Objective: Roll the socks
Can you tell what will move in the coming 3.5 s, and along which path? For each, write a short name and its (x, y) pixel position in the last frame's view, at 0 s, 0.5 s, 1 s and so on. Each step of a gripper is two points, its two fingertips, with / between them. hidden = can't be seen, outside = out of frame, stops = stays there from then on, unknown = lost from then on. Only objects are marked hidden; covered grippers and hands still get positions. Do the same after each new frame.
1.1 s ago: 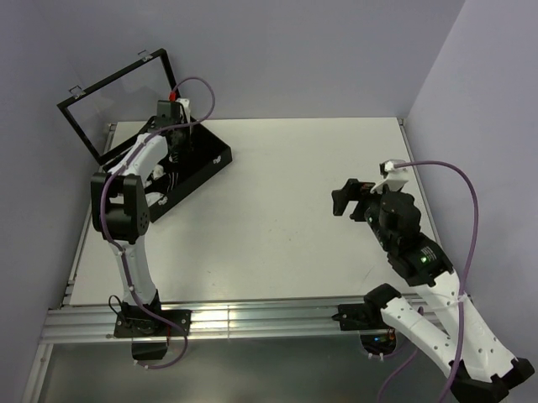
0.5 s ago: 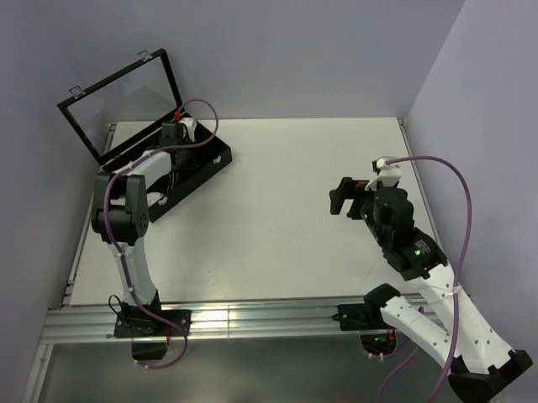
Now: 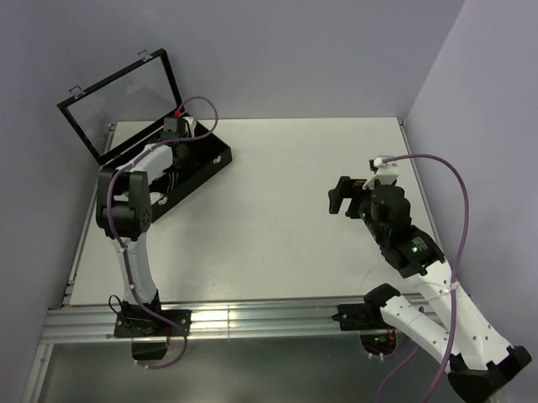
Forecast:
robot's left gripper: (192, 166)/(193, 166) (194, 170)/(195, 170) (189, 167)/(199, 166) (165, 138)/(191, 132) (61, 142)/(98, 122) (29, 220)/(61, 192) (30, 231)/(58, 201) (30, 232)/(57, 202)
robot's right gripper: (331, 191)/(362, 192) (330, 191)/(361, 192) (330, 192)/(361, 192) (341, 188)/(372, 189) (382, 183)/(417, 187) (401, 196)/(438, 202) (398, 195)/(434, 201) (396, 193)/(432, 199)

